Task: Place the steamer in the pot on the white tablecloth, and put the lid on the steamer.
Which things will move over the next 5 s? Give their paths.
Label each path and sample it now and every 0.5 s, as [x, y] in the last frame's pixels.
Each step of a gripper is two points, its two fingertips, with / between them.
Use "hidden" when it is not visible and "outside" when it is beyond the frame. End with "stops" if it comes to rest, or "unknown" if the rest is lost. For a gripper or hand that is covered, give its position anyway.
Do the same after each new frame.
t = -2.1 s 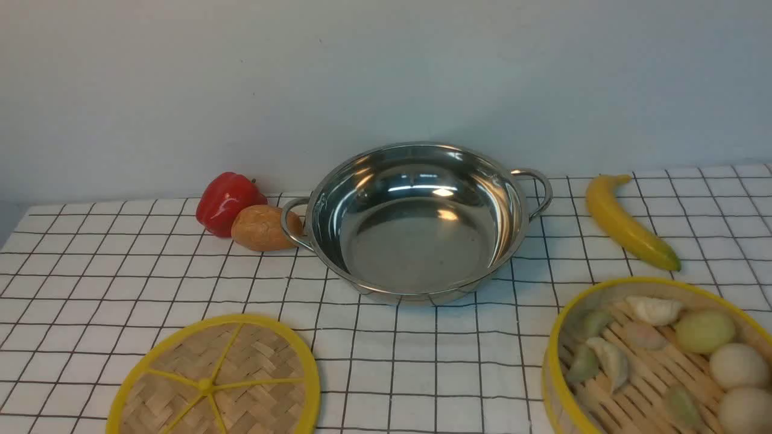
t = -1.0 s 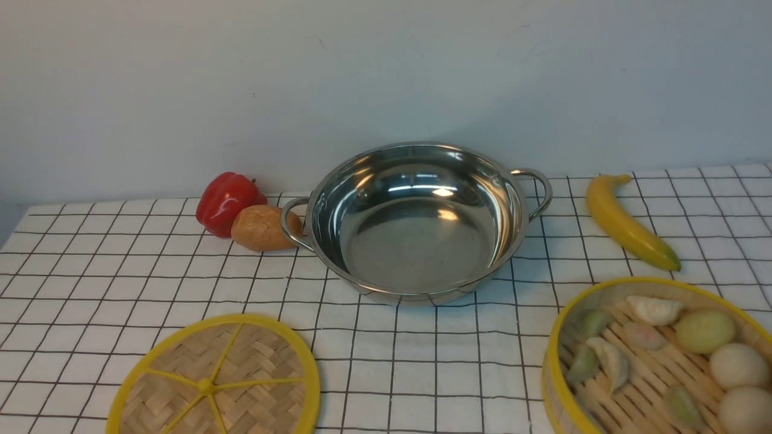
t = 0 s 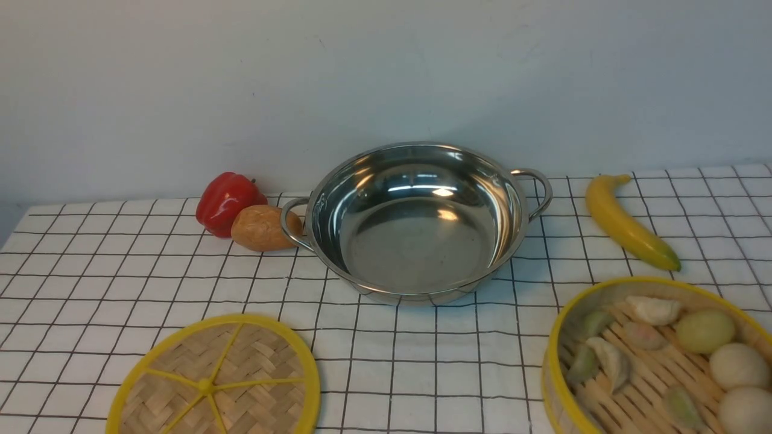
bamboo steamer with food: [667, 375] [667, 375] [667, 375] [667, 375] [667, 375] [667, 375] [668, 374] [668, 373] [667, 344] [624, 289] [518, 204]
robot's right gripper: outside [690, 329]/[707, 321] [736, 421]/[755, 399] outside/[667, 433] outside/[640, 421] outside/[628, 433] outside outside outside [614, 331]/[617, 323] [513, 272]/[515, 265]

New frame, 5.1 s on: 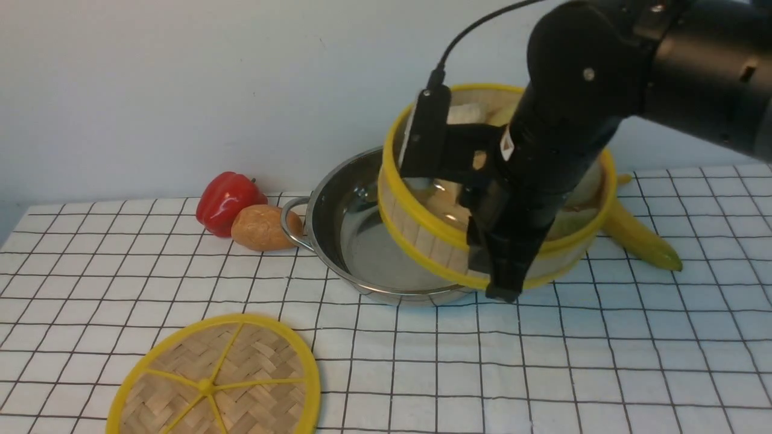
bamboo steamer with food: [497, 187] [450, 181] [435, 194] [423, 206] [422, 212] [421, 218] [419, 221] stops
robot's right gripper: [485, 262]/[487, 254] [432, 236]/[433, 229] [431, 253]/[432, 246] [429, 271]/[428, 264] [429, 272]/[428, 266] [431, 285]/[430, 279] [430, 286]/[429, 275] [429, 277]/[426, 247] [422, 273]/[421, 243] [420, 273]/[419, 251] [424, 271]/[425, 253]

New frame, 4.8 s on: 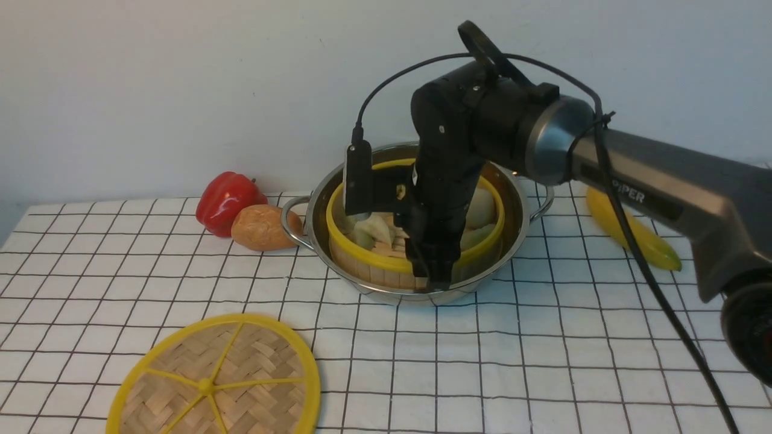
robot's right gripper: [422, 271]/[422, 253] [425, 275]/[425, 258] [431, 276]/[431, 255] [425, 272]/[426, 242] [425, 255]/[428, 223] [465, 147]/[474, 129] outside outside outside outside outside

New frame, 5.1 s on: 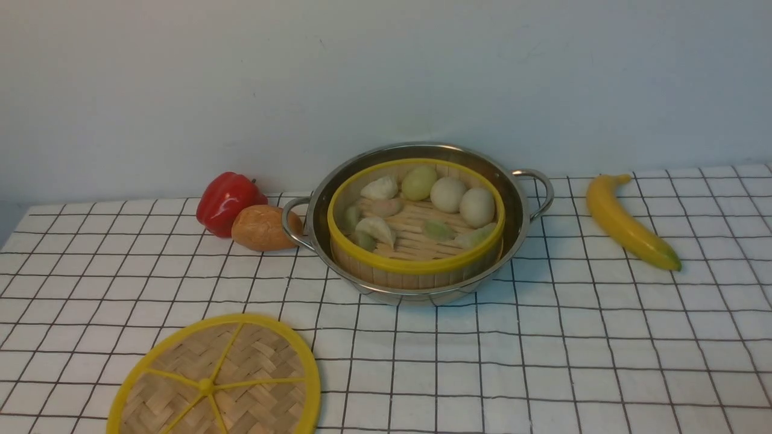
robot's left gripper: outside outside outside outside outside outside outside outside [126, 398]/[153, 405] [177, 369]/[206, 378] [195, 383]/[219, 394]

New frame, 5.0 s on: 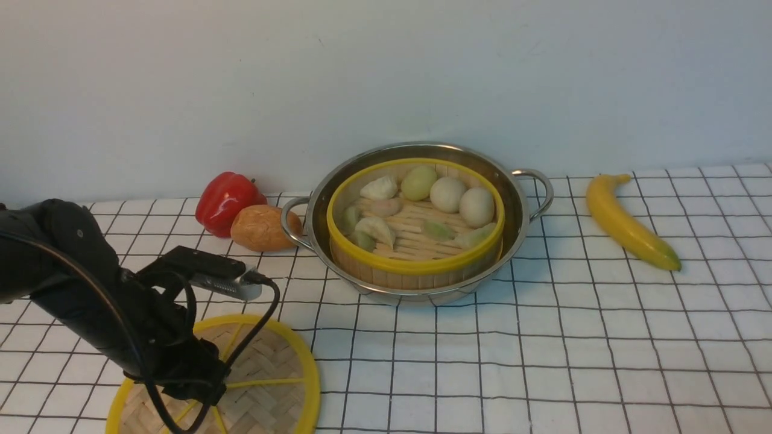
yellow-rimmed woven lid: [212, 392] [212, 392] [212, 392] [291, 286] [370, 180] [393, 171] [405, 181] [410, 187] [413, 181] [413, 193] [414, 195]
robot's left gripper: [195, 383]/[219, 394] [200, 379]/[223, 387] [201, 387]/[212, 391] [221, 187]/[231, 195] [356, 153]/[359, 165] [382, 147]/[382, 160] [395, 159]/[394, 171] [401, 162]/[398, 175] [404, 152]/[400, 164] [408, 162]/[404, 174] [413, 160]/[411, 167]

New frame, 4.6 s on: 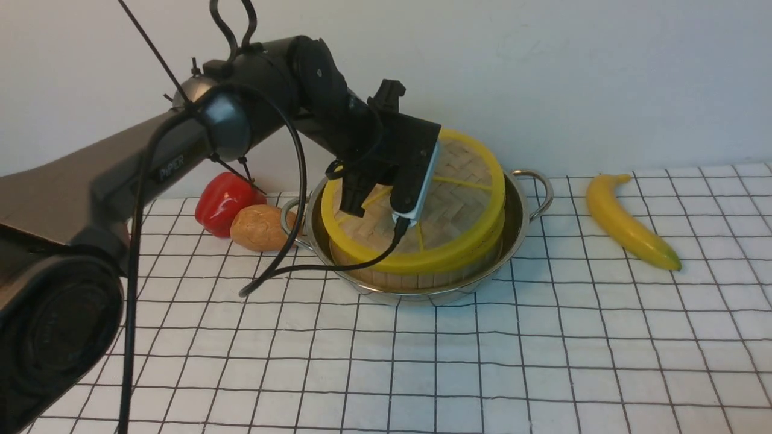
robot's left gripper: [409, 167]/[405, 179] [414, 160]/[413, 165] [428, 153]/[427, 156] [419, 76]/[429, 96] [417, 99]/[434, 112] [417, 140]/[433, 152] [402, 141]/[424, 160] [411, 155]/[431, 170] [417, 164]/[429, 172] [419, 168]/[427, 174] [418, 175]/[427, 181]

